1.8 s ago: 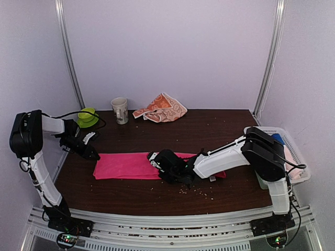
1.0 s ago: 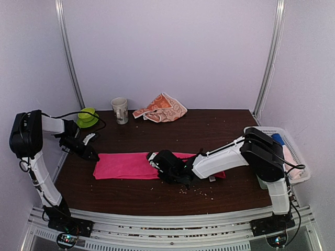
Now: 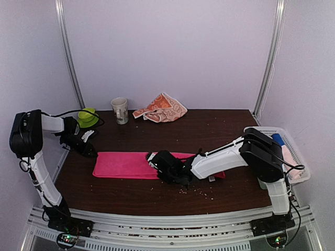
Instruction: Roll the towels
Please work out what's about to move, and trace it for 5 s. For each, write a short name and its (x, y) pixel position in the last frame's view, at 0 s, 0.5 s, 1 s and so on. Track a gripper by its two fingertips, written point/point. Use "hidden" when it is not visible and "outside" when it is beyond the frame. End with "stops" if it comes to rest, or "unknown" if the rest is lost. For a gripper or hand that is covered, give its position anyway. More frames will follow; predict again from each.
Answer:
robot's left gripper: (96, 155)/(97, 156) (93, 143)/(98, 147) (99, 150)/(104, 154) (97, 151)/(102, 154) (97, 151)/(102, 154) (96, 150)/(102, 154) (95, 149)/(101, 153) (90, 147)/(102, 154) (86, 147)/(97, 157) (92, 157)/(102, 170) (92, 156)/(101, 170)
robot's right gripper: (162, 170)/(166, 164) (161, 173)/(165, 164) (150, 171)/(152, 164) (153, 177)/(154, 171) (154, 175)/(154, 174) (154, 176)/(154, 176) (153, 177)/(153, 177) (152, 180)/(153, 176) (163, 174)/(166, 166) (195, 150)/(206, 143) (208, 156)/(219, 150)

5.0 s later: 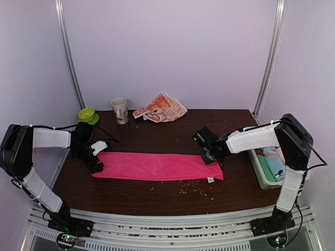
pink towel: (158, 166) (158, 165) (156, 161) stops
robot's left gripper: (92, 156)/(101, 170) (92, 155)/(101, 170) (91, 152)/(100, 167) (93, 140)/(103, 154) (98, 139)/(108, 152) (99, 142)/(110, 154) (99, 145)/(110, 157) (98, 143)/(109, 154) (98, 141)/(109, 153) (97, 141)/(108, 153) (91, 138)/(102, 151)
robot's right gripper: (207, 156)/(218, 149) (211, 156)/(222, 150) (208, 150)/(220, 143) (209, 143)/(224, 138) (217, 170)/(229, 169) (214, 170)/(218, 171) (214, 158)/(214, 158) (216, 153)/(217, 153) (218, 170)/(219, 170) (216, 170)/(218, 169) (211, 157)/(221, 156)

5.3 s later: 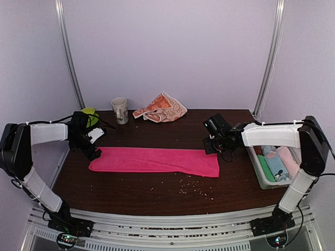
robot's left gripper: (90, 143)/(100, 156) (90, 156)/(97, 166) (93, 161)/(96, 165) (92, 163)/(95, 166) (91, 163)/(95, 166) (92, 164)/(95, 166) (94, 166)/(94, 166) (92, 166)/(92, 166) (89, 166)/(90, 167) (82, 151)/(91, 159) (96, 137)/(105, 147)
robot's right gripper: (206, 147)/(217, 144) (206, 152)/(215, 150) (206, 153)/(215, 151) (206, 153)/(214, 150) (206, 153)/(214, 150) (206, 153)/(214, 151) (205, 152)/(213, 150) (205, 151)/(213, 148) (205, 151)/(213, 148) (204, 150)/(214, 147) (181, 156)/(186, 152)

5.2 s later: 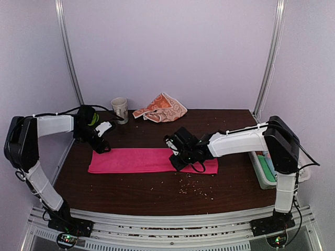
robot's left gripper: (103, 142)/(110, 150) (101, 150)/(108, 158) (101, 147)/(109, 156) (100, 147)/(109, 156) (100, 147)/(109, 156) (101, 146)/(109, 155) (99, 145)/(110, 155) (96, 148)/(108, 159) (96, 148)/(107, 159) (94, 145)/(106, 157) (87, 142)/(100, 153)
robot's right gripper: (174, 161)/(177, 159) (173, 168)/(176, 166) (170, 164)/(175, 161) (170, 173)/(173, 170) (169, 169)/(172, 167) (169, 171)/(172, 169) (190, 158)/(199, 156) (208, 158)/(219, 159) (206, 159)/(216, 160) (206, 158)/(207, 158) (225, 148)/(226, 148)

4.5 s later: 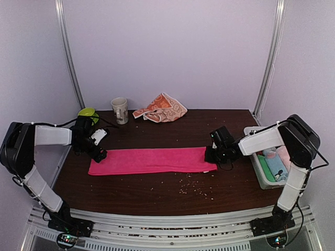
robot's left gripper: (94, 145)/(105, 157) (87, 142)/(99, 153) (88, 145)/(100, 156) (87, 145)/(99, 156) (87, 145)/(99, 156) (87, 145)/(99, 156) (87, 145)/(99, 156) (87, 146)/(99, 157) (88, 147)/(100, 158) (99, 131)/(109, 139) (109, 139)/(117, 147)
robot's right gripper: (207, 158)/(207, 158) (227, 146)/(228, 146) (199, 130)/(199, 130) (155, 140)/(156, 140) (143, 145)/(144, 145) (138, 150)/(138, 150) (132, 155)/(133, 155) (129, 153)/(131, 153) (117, 150)/(125, 152) (135, 146)/(143, 143) (125, 167)/(133, 160)

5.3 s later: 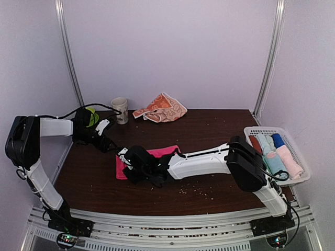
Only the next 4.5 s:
pink towel: (149, 163) (149, 163) (150, 163) (150, 163) (150, 163) (150, 163) (150, 163) (150, 162) (165, 158) (170, 156)
robot's left gripper: (109, 140)/(117, 147) (108, 139)/(116, 146) (107, 139)/(115, 147) (107, 139)/(115, 147) (107, 139)/(115, 147) (107, 139)/(116, 147) (108, 142)/(116, 150) (108, 144)/(116, 152) (109, 146)/(117, 154) (117, 138)/(125, 147)
robot's right gripper: (125, 171)/(131, 165) (124, 173)/(130, 167) (127, 171)/(130, 169) (127, 170)/(128, 169) (130, 167)/(130, 167) (123, 165)/(129, 160) (126, 173)/(131, 167) (131, 166)/(131, 166) (153, 162)/(153, 161) (150, 153)/(150, 153)

